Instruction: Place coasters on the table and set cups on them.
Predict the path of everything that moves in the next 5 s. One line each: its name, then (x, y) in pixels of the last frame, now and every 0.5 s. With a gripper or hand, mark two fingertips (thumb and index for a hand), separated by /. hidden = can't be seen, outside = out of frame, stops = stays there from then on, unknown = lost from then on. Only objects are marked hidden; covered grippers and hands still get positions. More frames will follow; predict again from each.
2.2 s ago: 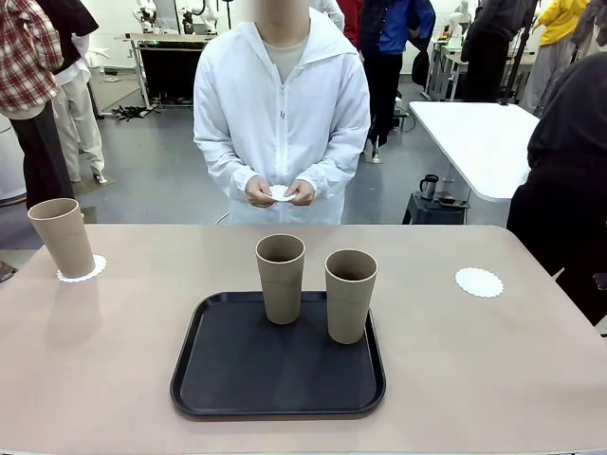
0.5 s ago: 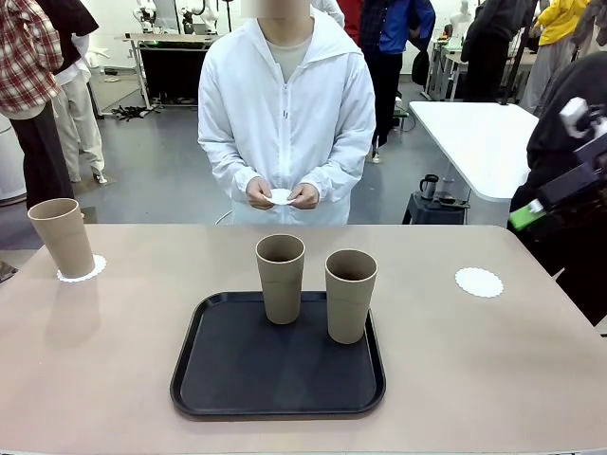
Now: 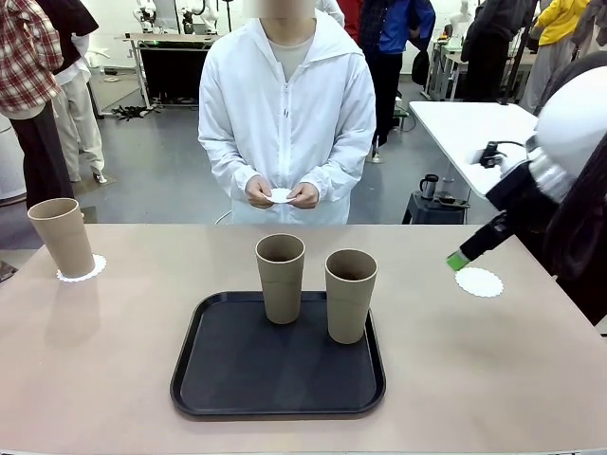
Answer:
white scalloped coaster: (280, 195) (281, 194) (282, 192) (283, 189) stops
hand on the right: (287, 196)/(287, 202) (288, 196)/(287, 201) (291, 194)/(287, 199) (293, 191)/(287, 195) stops
robot's right gripper: (477, 251)/(453, 264) (452, 252)/(428, 268) (452, 246)/(429, 264) (397, 227)/(394, 258) (396, 256)/(404, 291) (392, 269)/(397, 303) (392, 270)/(397, 303) (390, 272)/(396, 307) (379, 271)/(382, 303) (368, 276)/(373, 307) (358, 281)/(365, 312)

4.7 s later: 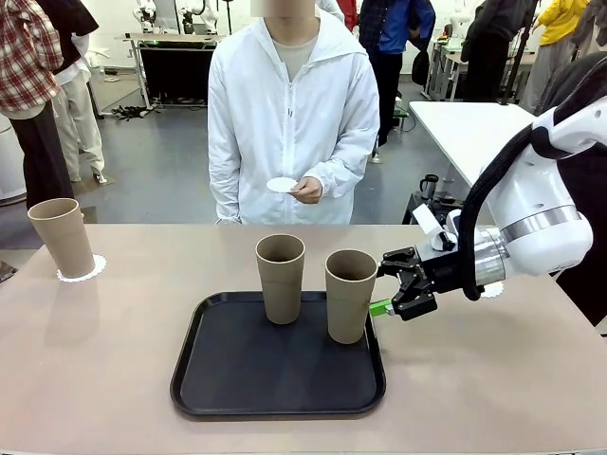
tall beige cup: (349, 295) (349, 295) (349, 295) (347, 294) (347, 293) (362, 261) (376, 230) (404, 205) (486, 208) (516, 197) (518, 194)
robot's right gripper: (362, 278)/(368, 309) (356, 281)/(364, 312) (345, 286)/(353, 316) (333, 300)/(335, 309) (335, 290)/(341, 315) (361, 235)/(366, 258) (378, 208)/(381, 228) (380, 211)/(386, 233) (474, 212)/(483, 232) (507, 195)/(512, 212) (504, 194)/(508, 211)

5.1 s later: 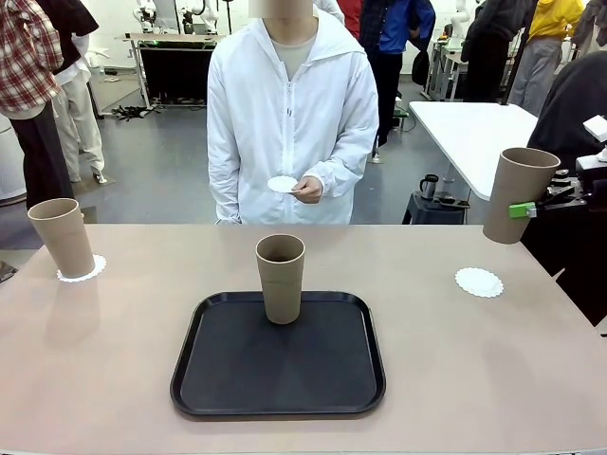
tall beige cup: (518, 193) (516, 199) (507, 216) (497, 232) (499, 243) (496, 246) (492, 249) stops
robot's right gripper: (505, 194)/(508, 211) (505, 196)/(510, 217) (494, 212)/(499, 233) (484, 229)/(490, 248) (486, 240)/(492, 259) (481, 245)/(488, 264) (477, 248)/(484, 267) (479, 246)/(488, 268) (485, 247)/(494, 268) (487, 259)/(497, 277) (502, 263)/(510, 280)

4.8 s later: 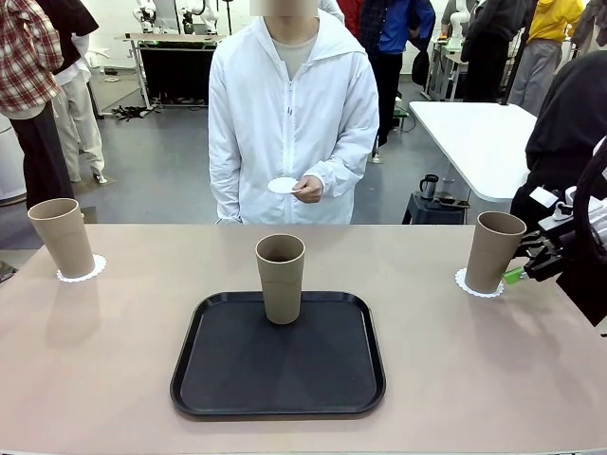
robot's right gripper: (494, 263)/(503, 280) (521, 262)/(526, 279) (567, 238)/(554, 249) (575, 210)/(546, 217) (571, 203)/(540, 208) (572, 204)/(542, 209) (572, 205)/(542, 209) (582, 193)/(552, 186) outside (576, 224)/(604, 173) (576, 224)/(599, 173)

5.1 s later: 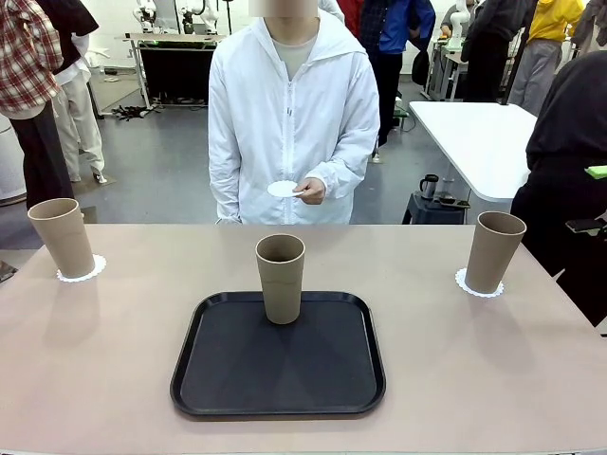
hand on the right: (293, 191)/(295, 196) (295, 203)/(299, 208) (296, 215)/(303, 220) (285, 202)/(292, 207) outside outside outside outside outside outside outside
robot's right gripper: (573, 226)/(592, 175) (569, 229)/(585, 179) (570, 229)/(586, 179) (570, 229)/(586, 179) (570, 229)/(586, 179) (570, 229)/(586, 179) (561, 216)/(580, 170) (476, 194)/(471, 178) (397, 236)/(385, 248) (389, 240)/(380, 256) (388, 239)/(380, 255)

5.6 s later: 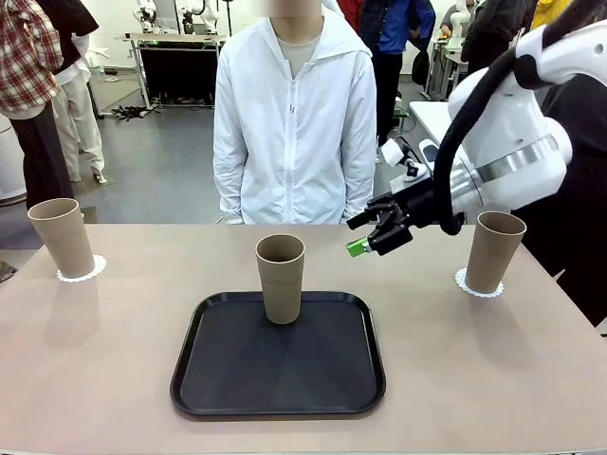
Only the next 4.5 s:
robot's right gripper: (347, 227)/(348, 251) (348, 239)/(348, 269) (349, 242)/(349, 271) (346, 245)/(347, 274) (335, 255)/(335, 284) (323, 268)/(325, 298) (311, 274)/(312, 304) (296, 275)/(298, 305) (288, 279)/(289, 309) (274, 281)/(275, 311)

